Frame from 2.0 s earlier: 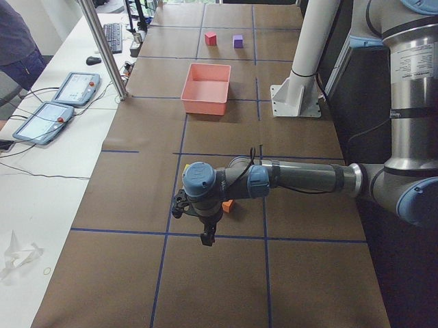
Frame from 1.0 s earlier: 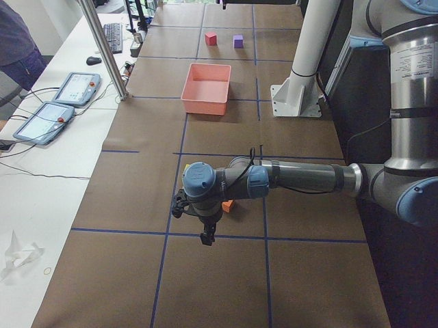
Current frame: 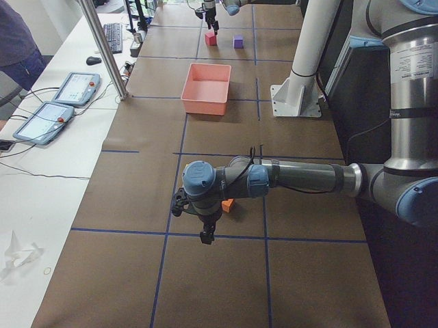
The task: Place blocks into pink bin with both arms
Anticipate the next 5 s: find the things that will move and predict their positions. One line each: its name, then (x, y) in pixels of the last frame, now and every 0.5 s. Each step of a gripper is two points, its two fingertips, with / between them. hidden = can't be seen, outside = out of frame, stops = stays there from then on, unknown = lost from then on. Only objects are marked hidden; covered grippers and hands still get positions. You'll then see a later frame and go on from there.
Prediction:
red block: (211, 39) (211, 39) (209, 39) (203, 40) (197, 41) (197, 53) (201, 72) (205, 90) stops
robot's left gripper: (211, 239)/(218, 214) (211, 239)/(218, 214) (212, 239)/(218, 214) (212, 239)/(218, 214) (211, 238)/(218, 214) (210, 238)/(217, 213) (209, 235)/(216, 211) (188, 218)/(200, 197) (174, 196)/(187, 178) (184, 182)/(195, 166) (187, 180)/(195, 164)
robot's right gripper: (216, 36)/(210, 31) (216, 41)/(210, 35) (215, 43)/(211, 39) (210, 42)/(206, 38) (198, 45)/(198, 41) (199, 58)/(201, 53) (209, 74)/(212, 69) (210, 75)/(214, 67) (201, 55)/(203, 47) (196, 28)/(195, 22) (201, 9)/(197, 3)

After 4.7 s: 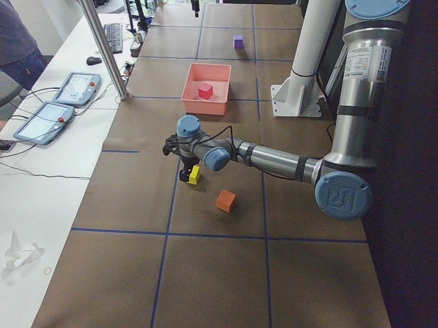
yellow block: (192, 174) (192, 172) (192, 170) (192, 168) (193, 134) (195, 99) (200, 90) (207, 97) (212, 102) stops
robot's left gripper: (187, 181)/(196, 165) (188, 179)/(195, 164) (192, 180)/(199, 165) (193, 175)/(198, 165) (184, 150)/(188, 142) (188, 103)/(190, 95) (205, 89)/(205, 81) stops
robot's right gripper: (197, 19)/(194, 13) (203, 6)/(198, 1) (204, 5)/(200, 0) (205, 6)/(201, 1) (211, 6)/(207, 2) (216, 7)/(211, 2) (217, 8)/(214, 3) (224, 21)/(221, 16) (229, 33)/(227, 27) (233, 39)/(232, 33) (236, 41)/(234, 34)

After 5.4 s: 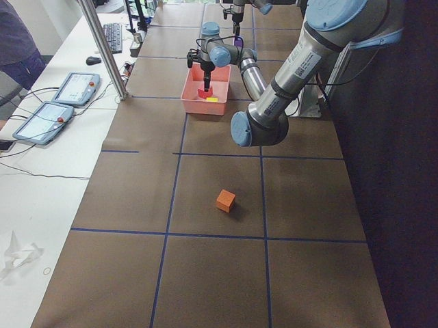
purple block: (237, 42) (237, 42) (237, 42) (233, 39) (227, 35) (222, 42) (216, 52) (206, 70) (203, 77) stops
robot's left gripper: (206, 92)/(207, 81) (207, 92)/(207, 81) (208, 98)/(209, 86) (205, 109)/(211, 98) (200, 127)/(210, 116) (198, 149)/(211, 137) (207, 172)/(221, 159) (213, 194)/(227, 181) (215, 206)/(227, 190) (217, 208)/(227, 192) (221, 208)/(231, 191)
robot's right gripper: (236, 42)/(235, 35) (239, 44)/(237, 37) (240, 45)/(239, 41) (238, 44)/(236, 40) (229, 39)/(228, 36) (221, 39)/(222, 35) (223, 57)/(225, 51) (222, 58)/(225, 49) (220, 51)/(222, 43) stops

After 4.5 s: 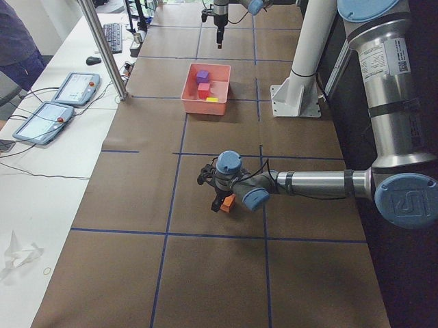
orange block: (226, 201) (226, 201) (225, 200) (225, 200) (220, 187) (216, 168) (215, 134) (213, 100) (213, 79) (219, 92) (219, 93)
robot's left gripper: (217, 208)/(227, 192) (221, 208)/(231, 191) (222, 210)/(232, 194) (222, 206)/(231, 190) (223, 196)/(229, 186) (209, 172)/(214, 162) (197, 124)/(200, 115) (205, 88)/(206, 80) (211, 81)/(211, 71) (210, 85)/(212, 73) (196, 105)/(201, 93)
robot's right gripper: (220, 50)/(222, 42) (220, 50)/(222, 42) (221, 50)/(222, 42) (221, 50)/(222, 42) (220, 49)/(222, 40) (218, 42)/(218, 34) (217, 27)/(214, 20) (221, 10)/(217, 4) (229, 5)/outside (236, 4)/outside (243, 3)/outside

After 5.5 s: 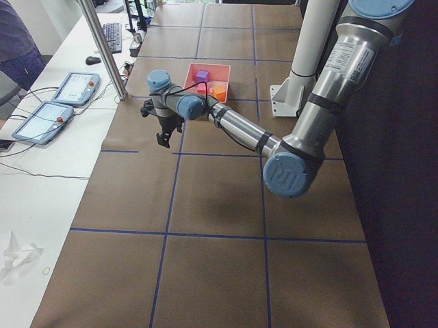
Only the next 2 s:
robot's left gripper: (169, 147)/(181, 133) (174, 200)/(186, 181) (191, 231)/(200, 208) (196, 238)/(203, 214) (198, 241)/(206, 216)

